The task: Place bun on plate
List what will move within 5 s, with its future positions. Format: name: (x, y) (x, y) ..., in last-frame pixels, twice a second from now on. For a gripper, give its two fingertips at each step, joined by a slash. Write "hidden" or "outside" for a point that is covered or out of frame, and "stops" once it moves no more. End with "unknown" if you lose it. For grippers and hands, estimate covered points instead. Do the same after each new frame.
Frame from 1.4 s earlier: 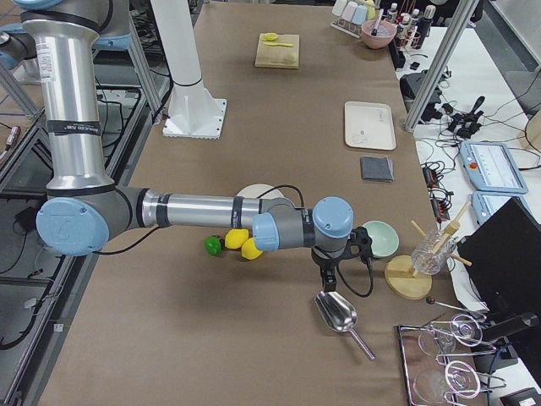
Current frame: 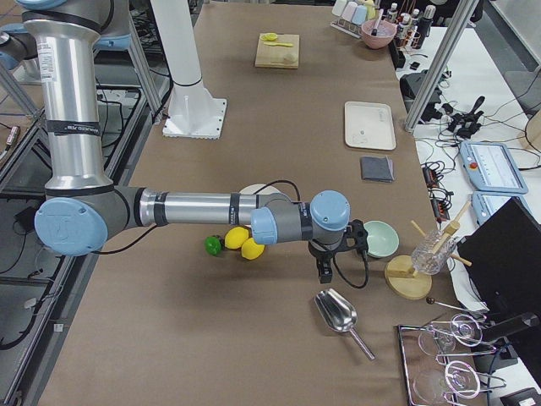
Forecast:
round cream plate: (260, 206) (260, 206) (260, 206) (260, 206) (260, 206) (260, 206) (260, 206) (260, 206) (260, 203) (265, 184) (273, 159)
left gripper: outside outside outside outside outside outside outside (300, 11)/(300, 8) (299, 12)/(299, 10) (299, 18)/(299, 15) (299, 25)/(299, 22)
right gripper: (325, 282)/(325, 277) (323, 280)/(322, 275) (320, 277)/(319, 272) (312, 260)/(311, 255) (303, 243)/(303, 238) (294, 239)/(293, 234) (284, 236)/(284, 231) (279, 234)/(279, 229) (275, 229)/(275, 225) (280, 207)/(280, 202) (289, 177)/(289, 173)

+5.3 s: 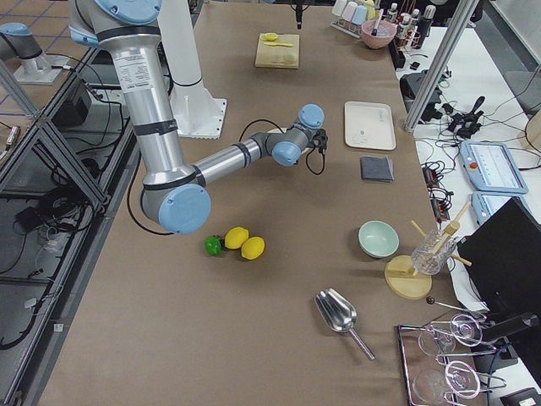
round cream plate: (278, 145) (279, 133) (280, 122) (281, 112) stops
small pale bun: (288, 58) (288, 58) (288, 58) (288, 58) (290, 57) (291, 56) (298, 57) (304, 61) (296, 89) (290, 105) (288, 109)
left gripper: (299, 29)/(299, 25) (294, 39)/(294, 36) (289, 50)/(289, 46) (285, 59)/(285, 55) (288, 59)/(288, 54) (290, 58)/(290, 53) (298, 59)/(298, 54) (303, 64)/(303, 59) (295, 91)/(295, 86) (289, 108)/(289, 103) (288, 111)/(288, 106)
right gripper: (294, 161)/(294, 156) (294, 149)/(294, 145) (293, 136)/(293, 133) (293, 126)/(293, 122) (293, 125)/(293, 121) (294, 124)/(294, 120) (306, 132)/(306, 129) (318, 146)/(318, 142) (321, 178)/(321, 174) (322, 198)/(322, 193) (321, 200)/(321, 195)

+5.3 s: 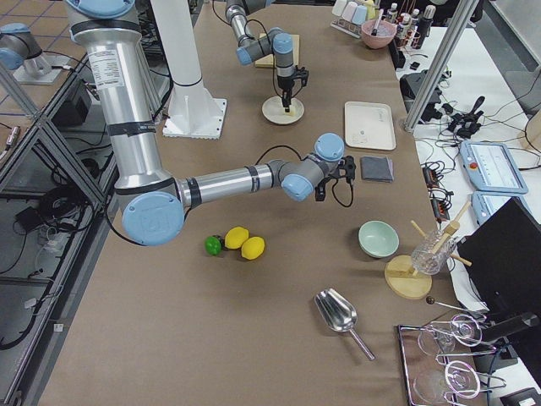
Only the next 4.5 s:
left gripper: (287, 113)/(287, 107) (300, 89)/(300, 85) (309, 56)/(309, 52) (313, 27)/(313, 23) (310, 14)/(310, 10) (309, 10)/(309, 7) stops
right gripper: (320, 200)/(320, 195) (324, 212)/(324, 207) (330, 239)/(329, 233) (334, 265)/(332, 259) (331, 275)/(330, 269) stops

